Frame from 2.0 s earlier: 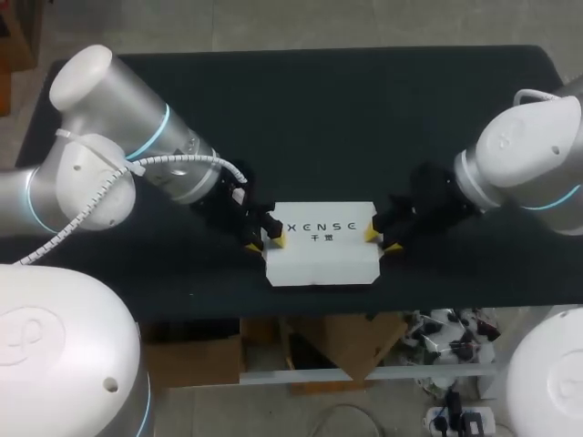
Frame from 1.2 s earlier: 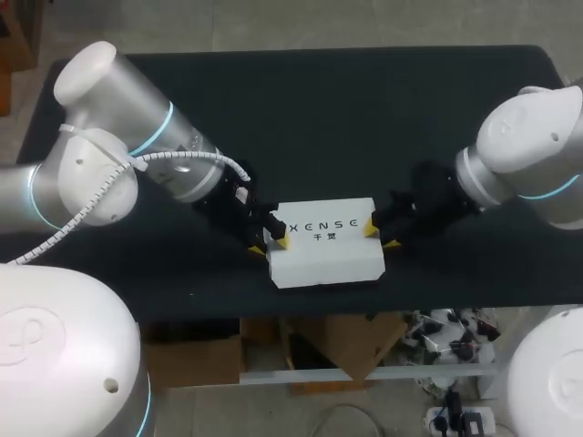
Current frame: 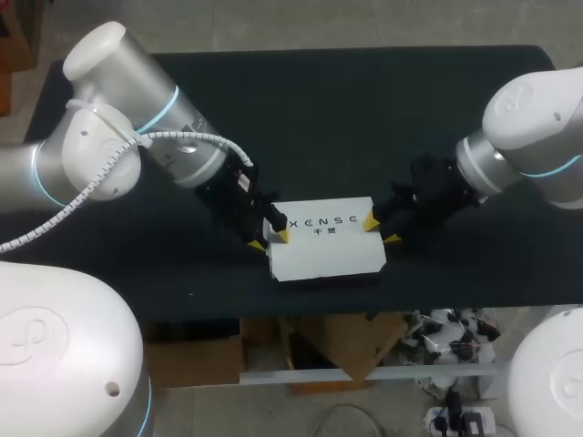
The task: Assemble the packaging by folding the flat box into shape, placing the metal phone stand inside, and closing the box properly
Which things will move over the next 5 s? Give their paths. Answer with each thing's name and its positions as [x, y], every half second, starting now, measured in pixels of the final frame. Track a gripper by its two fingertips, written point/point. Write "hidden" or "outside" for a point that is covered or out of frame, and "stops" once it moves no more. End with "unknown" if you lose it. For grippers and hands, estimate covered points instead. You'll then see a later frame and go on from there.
left gripper: [288, 243]/[266, 251] [287, 241]/[265, 249] [286, 239]/[266, 248] [287, 238]/[267, 247] [290, 233]/[269, 244] [291, 229]/[270, 241] [291, 226]/[269, 239] [291, 221]/[269, 236] [291, 218]/[269, 233] stops
right gripper: [364, 231]/[383, 242] [364, 230]/[383, 241] [364, 229]/[383, 239] [364, 228]/[383, 239] [365, 227]/[383, 238] [365, 221]/[385, 232] stops

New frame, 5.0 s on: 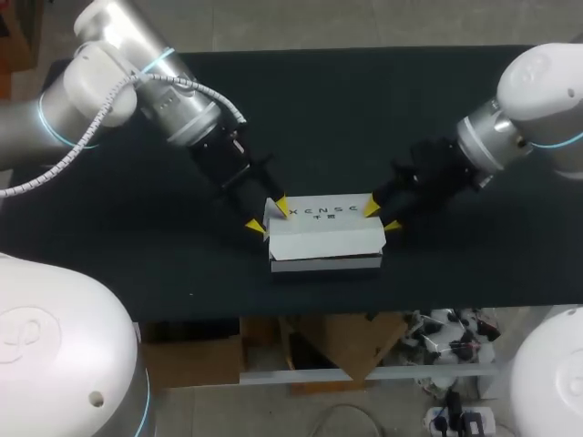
left gripper: [288, 218]/[266, 233] [287, 225]/[263, 239] [291, 225]/[267, 240] [291, 221]/[269, 238] [291, 218]/[270, 235] [291, 216]/[270, 233] [291, 214]/[270, 230] [291, 211]/[269, 227] [290, 208]/[268, 224] stops
right gripper: [364, 217]/[383, 229] [365, 218]/[383, 230] [361, 218]/[381, 229] [362, 215]/[382, 228] [363, 213]/[383, 225] [363, 209]/[384, 222] [363, 206]/[384, 218] [363, 204]/[384, 216] [363, 203]/[383, 215] [362, 203]/[382, 215] [362, 197]/[382, 210]

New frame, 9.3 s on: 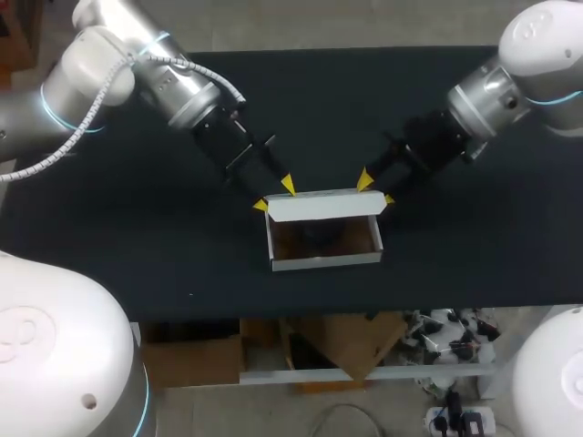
left gripper: [295, 196]/[271, 212] [295, 200]/[271, 216] [294, 204]/[271, 221] [294, 208]/[272, 225] [294, 212]/[272, 227] [294, 212]/[272, 227] [295, 213]/[272, 229] [294, 213]/[270, 229] [292, 213]/[268, 229] [291, 212]/[266, 228] [291, 210]/[262, 227]
right gripper: [357, 192]/[378, 204] [357, 195]/[378, 207] [356, 198]/[377, 210] [356, 200]/[377, 213] [355, 200]/[377, 213] [356, 202]/[378, 214] [358, 203]/[379, 216] [358, 205]/[379, 217] stops

